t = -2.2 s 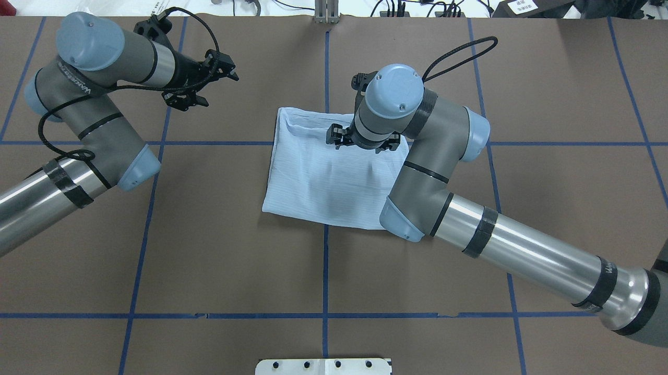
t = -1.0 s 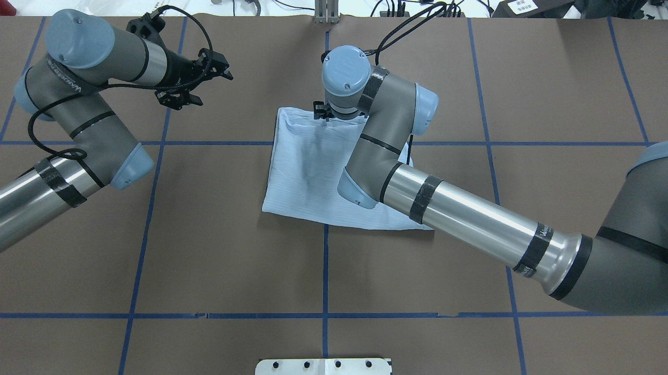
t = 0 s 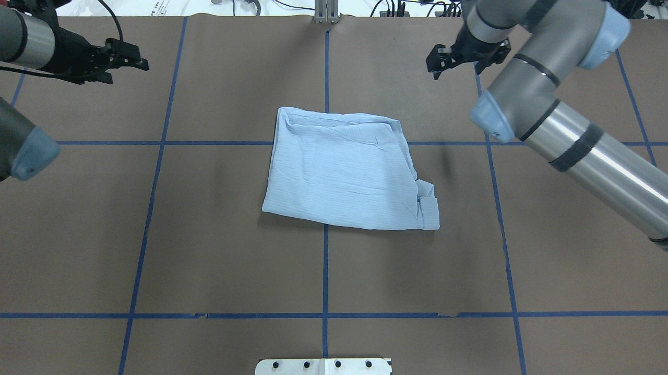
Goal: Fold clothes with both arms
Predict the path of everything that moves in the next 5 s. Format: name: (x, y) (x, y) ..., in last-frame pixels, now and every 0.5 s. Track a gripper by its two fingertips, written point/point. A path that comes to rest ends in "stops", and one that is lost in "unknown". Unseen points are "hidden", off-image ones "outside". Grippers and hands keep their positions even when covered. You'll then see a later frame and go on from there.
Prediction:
robot's left gripper: (114, 79)/(147, 68) (20, 78)/(60, 80) outside outside outside outside outside outside outside outside outside
robot's right gripper: (437, 76)/(476, 72) (547, 82)/(585, 72) (657, 108)/outside outside outside outside outside outside outside stops

